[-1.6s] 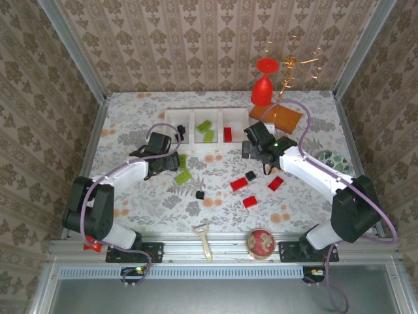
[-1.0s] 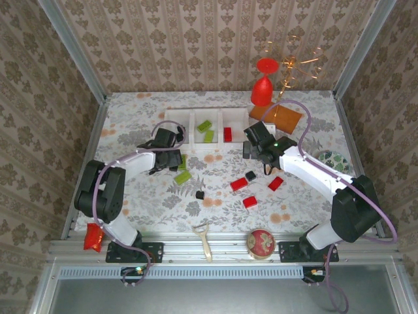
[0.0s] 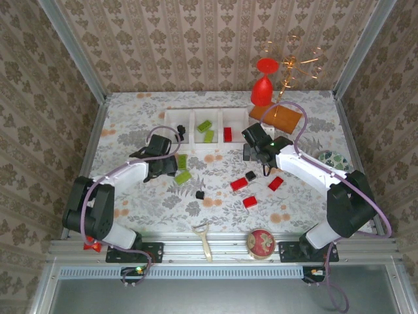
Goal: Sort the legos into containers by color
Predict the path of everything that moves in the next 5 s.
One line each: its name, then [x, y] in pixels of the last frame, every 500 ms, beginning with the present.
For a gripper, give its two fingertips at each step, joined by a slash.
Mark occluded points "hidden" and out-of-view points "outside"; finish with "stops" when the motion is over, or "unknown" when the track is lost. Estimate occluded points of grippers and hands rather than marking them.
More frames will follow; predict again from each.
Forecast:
robot's left gripper: [156, 168]/[171, 165] [162, 171]/[177, 169] [163, 174]/[176, 173] [162, 174]/[173, 173] [162, 173]/[172, 172] [162, 173]/[172, 171] [163, 172]/[170, 171] [163, 162]/[170, 161] [168, 133]/[176, 132] [173, 133]/[180, 132] [173, 132]/[181, 131]
robot's right gripper: [252, 152]/[276, 154] [252, 152]/[276, 154] [252, 152]/[276, 154] [254, 153]/[278, 155] [260, 162]/[285, 165] [267, 168]/[291, 174] [268, 170]/[291, 176] [269, 173]/[293, 179] stops

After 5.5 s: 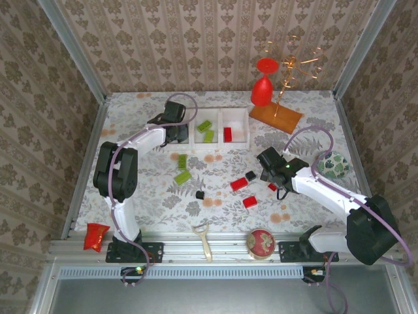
robot's left gripper: [172, 132]/[183, 131] [163, 130]/[182, 128] [148, 142]/[172, 138] [139, 149]/[162, 144] [135, 153]/[159, 147] [134, 153]/[158, 146] [134, 154]/[157, 146] [134, 155]/[157, 148] stops
robot's right gripper: [272, 174]/[295, 183] [270, 178]/[293, 186] [268, 182]/[289, 188] [267, 185]/[285, 191] [268, 185]/[281, 189] [268, 182]/[279, 186] [268, 181]/[275, 183] [258, 162]/[265, 162] [240, 142]/[247, 142] [229, 131]/[236, 131] [231, 131]/[239, 131]

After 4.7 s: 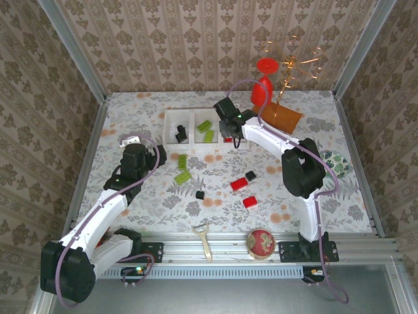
robot's left gripper: [136, 157]/[158, 149] [136, 157]/[159, 149] [137, 158]/[159, 150] [140, 161]/[162, 154] [160, 162]/[179, 159] [172, 163]/[188, 162] [174, 167]/[189, 165] [174, 167]/[184, 166] [175, 167]/[182, 166] [176, 167]/[182, 166] [178, 162]/[185, 161]
robot's right gripper: [229, 130]/[236, 129] [230, 131]/[240, 131] [230, 134]/[241, 133] [234, 137]/[252, 137] [245, 151]/[269, 152] [249, 148]/[274, 150] [250, 148]/[275, 151] stops

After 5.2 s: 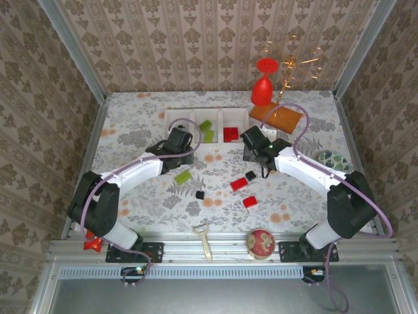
robot's left gripper: [182, 154]/[188, 154] [198, 136]/[204, 136] [204, 134]/[210, 134] [202, 134]/[210, 135] [200, 133]/[210, 134] [188, 130]/[203, 131] [160, 141]/[184, 139] [153, 145]/[177, 141] stops
robot's right gripper: [253, 153]/[277, 156] [257, 154]/[281, 159] [258, 155]/[282, 161] [259, 158]/[283, 163] [259, 160]/[283, 165] [256, 167]/[280, 172] [250, 176]/[272, 180] [244, 171]/[265, 176] [244, 173]/[262, 177] [246, 175]/[263, 179] [248, 175]/[264, 179]

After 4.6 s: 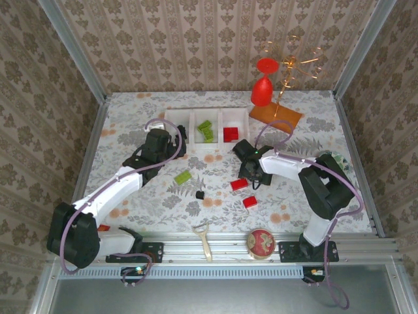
robot's left gripper: [156, 146]/[179, 142] [156, 146]/[179, 141] [155, 146]/[178, 141] [155, 146]/[178, 141] [155, 146]/[178, 142] [155, 146]/[178, 142] [155, 146]/[178, 141] [153, 147]/[176, 142] [146, 150]/[169, 144] [145, 155]/[167, 149] [146, 156]/[169, 150]
robot's right gripper: [247, 175]/[264, 179] [248, 175]/[264, 179] [249, 175]/[261, 178] [251, 175]/[259, 177] [250, 175]/[263, 178] [253, 176]/[267, 180] [252, 176]/[262, 178] [244, 168]/[251, 169] [206, 138]/[213, 138] [183, 124]/[189, 123] [175, 120]/[183, 118]

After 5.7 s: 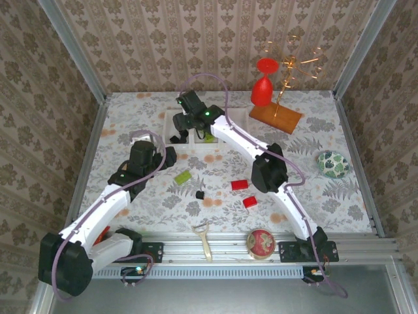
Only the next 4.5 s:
robot's left gripper: [148, 157]/[170, 151] [149, 160]/[171, 155] [157, 163]/[179, 159] stops
robot's right gripper: [179, 121]/[191, 117] [216, 139]/[232, 138] [251, 174]/[272, 178] [247, 189]/[266, 196] [245, 198]/[263, 205] [245, 200]/[262, 206] [248, 202]/[264, 208] [249, 203]/[264, 208] [250, 202]/[260, 206] [250, 197]/[256, 199]

